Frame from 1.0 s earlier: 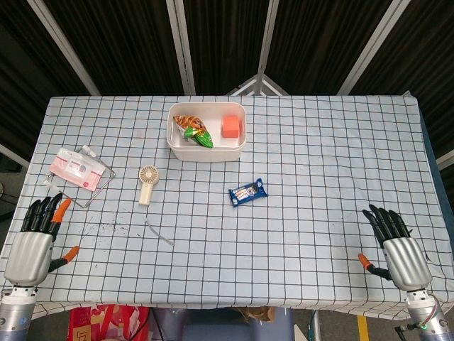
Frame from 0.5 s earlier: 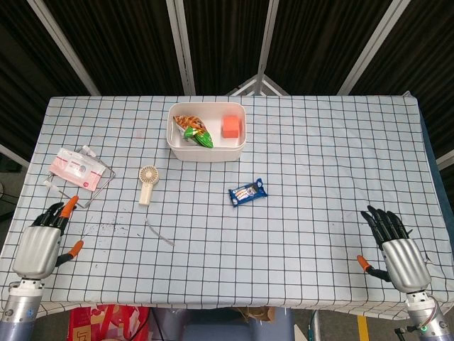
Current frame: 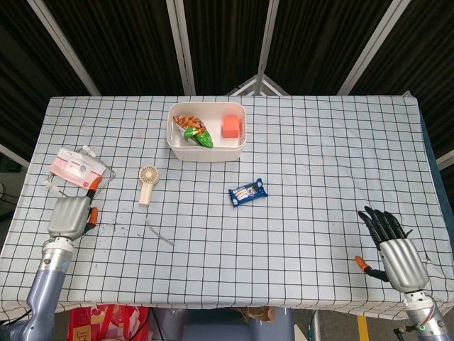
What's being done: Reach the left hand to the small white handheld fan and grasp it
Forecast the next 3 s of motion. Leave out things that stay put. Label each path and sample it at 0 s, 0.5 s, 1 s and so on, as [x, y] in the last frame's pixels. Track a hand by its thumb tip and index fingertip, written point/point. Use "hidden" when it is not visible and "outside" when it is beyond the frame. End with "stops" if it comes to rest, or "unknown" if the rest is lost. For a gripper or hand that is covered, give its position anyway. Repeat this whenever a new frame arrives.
left robot hand: [96, 208]/[100, 178] [123, 208]/[128, 180] [137, 208]/[144, 181] [141, 209]/[147, 183] [141, 210]/[148, 183] stops

